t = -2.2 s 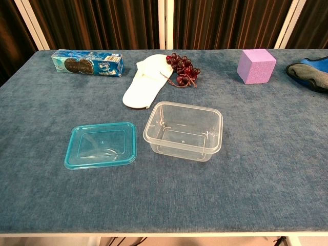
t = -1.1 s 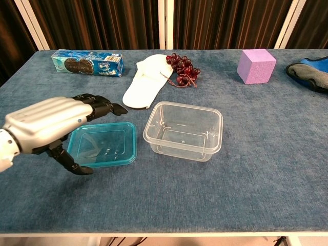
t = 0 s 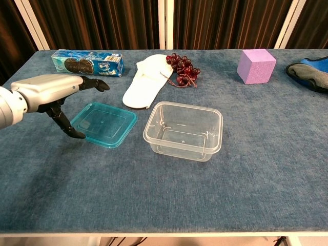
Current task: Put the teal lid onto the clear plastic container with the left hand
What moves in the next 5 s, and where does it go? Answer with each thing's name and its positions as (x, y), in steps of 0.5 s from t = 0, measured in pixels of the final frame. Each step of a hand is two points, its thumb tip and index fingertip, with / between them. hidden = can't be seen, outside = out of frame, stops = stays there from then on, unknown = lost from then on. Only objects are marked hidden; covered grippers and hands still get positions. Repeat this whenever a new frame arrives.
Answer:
teal plastic lid: (102, 124) (102, 124) (102, 124) (102, 122) (104, 112) (139, 108) (178, 120) (189, 124) (187, 124) (185, 126) (182, 124)
left robot hand: (84, 137)/(109, 89) (86, 138)/(117, 96) (89, 142)/(118, 102) (89, 140)/(116, 102) (89, 131)/(119, 90) (120, 129)/(154, 83) (165, 141)/(191, 95) (182, 144)/(198, 100) (181, 145)/(196, 101) (179, 145)/(193, 102) (178, 144)/(189, 102)

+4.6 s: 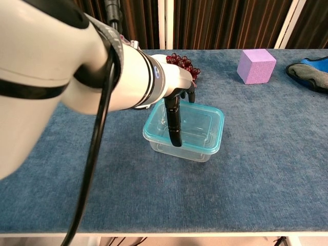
teal plastic lid: (184, 126) (182, 124) (181, 119) (181, 119) (181, 119) (182, 117) (182, 116) (181, 119) stops
clear plastic container: (182, 131) (181, 129) (180, 125) (180, 125) (180, 125) (181, 123) (181, 122) (180, 125) stops
left robot hand: (178, 146)/(192, 102) (177, 143)/(189, 101) (172, 138)/(187, 89) (182, 127)/(211, 78) (182, 142)/(214, 105) (178, 144)/(208, 108) (173, 143)/(202, 109) (162, 138)/(192, 101) (146, 143)/(176, 107) (138, 148)/(171, 111) (122, 161)/(159, 121)

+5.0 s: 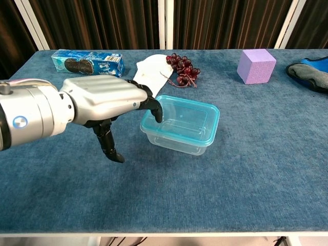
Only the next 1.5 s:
left robot hand: (122, 161)/(159, 121) (124, 164)/(159, 125) (107, 121)/(135, 79) outside

